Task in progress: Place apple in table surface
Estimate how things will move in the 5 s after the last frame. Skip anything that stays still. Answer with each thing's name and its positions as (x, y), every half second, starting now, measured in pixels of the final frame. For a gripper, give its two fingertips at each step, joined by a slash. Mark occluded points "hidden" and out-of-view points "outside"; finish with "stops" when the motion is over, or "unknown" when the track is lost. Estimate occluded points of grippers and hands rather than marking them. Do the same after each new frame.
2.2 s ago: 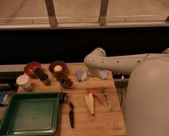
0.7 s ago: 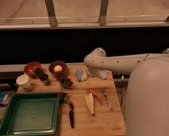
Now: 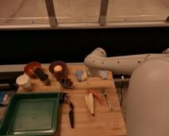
robot's right gripper: (83, 80)/(99, 77) (78, 71)/(93, 66) (67, 65)/(81, 59) (66, 65)/(80, 59) (61, 66)/(74, 59) (55, 67)/(67, 59) (55, 66)/(66, 60) (57, 65)/(64, 61) (53, 69)/(62, 63) (52, 71)/(61, 65) (53, 72)/(62, 66)

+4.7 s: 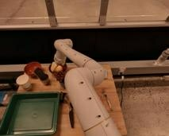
yellow-orange apple: (58, 69) (58, 69) (58, 69) (56, 65) (58, 63) (66, 62) (74, 61) (78, 61) (86, 64) (92, 71) (95, 75)
robot's right gripper: (53, 71)/(62, 66) (55, 72)/(62, 67) (57, 71)/(59, 69) (55, 67)/(58, 65) (54, 63)/(57, 61) (63, 61)/(66, 59) (73, 61)/(77, 60) (78, 61)/(82, 60) (83, 64)/(87, 63) (94, 71)/(98, 71) (94, 74)/(98, 74)

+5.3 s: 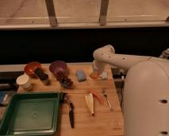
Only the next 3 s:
yellow-orange apple: (95, 75) (93, 78) (91, 80) stops
robot's right gripper: (93, 74)/(97, 74) (88, 77)/(92, 77) (89, 79)/(92, 79) (86, 80)/(96, 79) (84, 79)/(98, 78) (85, 77)/(99, 76) (90, 71)/(105, 72)

